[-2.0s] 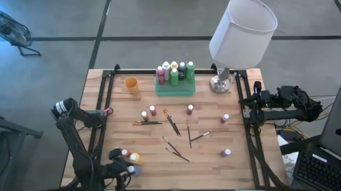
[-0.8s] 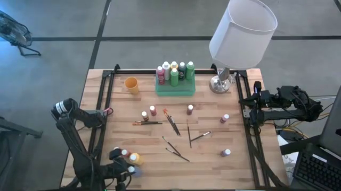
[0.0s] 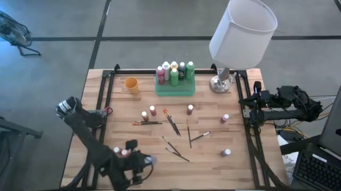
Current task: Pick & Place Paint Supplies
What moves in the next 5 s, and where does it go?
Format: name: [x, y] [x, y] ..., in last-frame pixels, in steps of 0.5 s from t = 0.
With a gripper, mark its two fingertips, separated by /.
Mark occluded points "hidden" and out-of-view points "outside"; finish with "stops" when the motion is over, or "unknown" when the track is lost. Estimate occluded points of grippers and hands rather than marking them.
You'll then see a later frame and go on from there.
large blue paint bottle: [150, 160] [159, 150] [168, 137] [172, 118] [174, 101] [173, 91] [170, 84] [168, 83] [167, 84] [166, 80] [168, 78]
robot's left gripper: [152, 155]/[153, 161] [161, 144]/[162, 150] [169, 130]/[170, 135] [173, 109]/[175, 114] [174, 90]/[177, 95] [172, 79]/[174, 82] [170, 72]/[173, 75] [168, 74]/[171, 76] [166, 75]/[169, 77] [164, 71]/[167, 73] [166, 68]/[169, 71]

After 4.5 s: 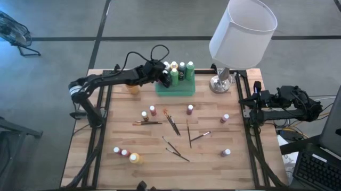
robot's left gripper: [164, 71]/[167, 73] [166, 68]/[169, 71] [167, 68]/[170, 70] [167, 65]/[171, 69] [170, 59]/[174, 63] [174, 69]/[177, 74] [169, 93]/[171, 100] [155, 127]/[157, 135] [134, 157]/[134, 166] [133, 155]/[135, 163] [131, 153]/[135, 165]

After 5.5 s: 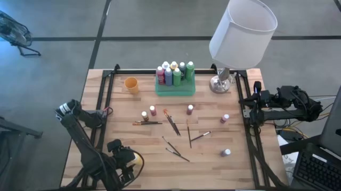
large yellow paint bottle: [136, 159] [137, 158] [137, 158] [137, 158] [137, 158] [154, 148] [173, 131] [176, 117] [179, 104] [179, 101] [178, 101]
robot's left gripper: [131, 153]/[135, 163] [133, 149]/[137, 159] [133, 151]/[136, 158] [133, 152]/[136, 157] [135, 151]/[137, 156] [154, 142]/[154, 147] [180, 117]/[180, 123] [181, 100]/[182, 105] [178, 94]/[179, 98] stops

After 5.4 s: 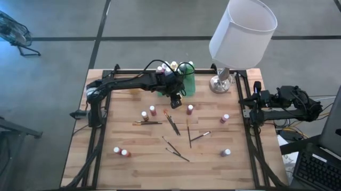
robot's left gripper: [178, 91]/[180, 97] [175, 85]/[178, 92] [171, 88]/[173, 95] [161, 97]/[162, 106] [143, 104]/[143, 112] [134, 109]/[134, 116] stops
robot's right gripper: [238, 102]/[238, 102] [238, 103]/[238, 102] [238, 103]/[238, 102] [238, 102]/[238, 102] [238, 103]/[238, 102] [238, 103]/[238, 102] [238, 102]/[238, 102] [238, 101]/[238, 101] [223, 105]/[223, 105] [205, 109]/[206, 104] [192, 111]/[193, 102]

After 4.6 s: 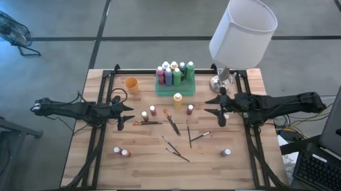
large yellow paint bottle: [177, 101] [177, 101] [177, 101] [177, 101] [177, 101] [177, 101] [177, 100] [178, 96] [185, 87] [186, 81] [186, 79]
robot's right gripper: [203, 109]/[204, 103] [190, 111]/[192, 102] [183, 108]/[186, 99] [178, 104]/[182, 96] [175, 100]/[180, 92] [175, 97]/[179, 91] [176, 95]/[178, 93] [178, 91]/[179, 88] [186, 81]/[188, 78] [186, 75]/[188, 73] [184, 74]/[187, 72]

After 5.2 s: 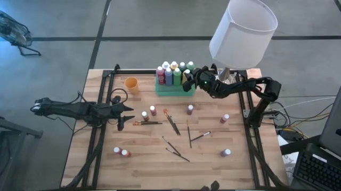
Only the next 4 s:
robot's right gripper: [184, 73]/[187, 71] [184, 73]/[186, 70] [183, 72]/[186, 70] [183, 71]/[186, 69] [182, 71]/[187, 67] [184, 71]/[190, 65] [189, 89]/[192, 82] [192, 101]/[193, 95] [195, 108]/[196, 102]

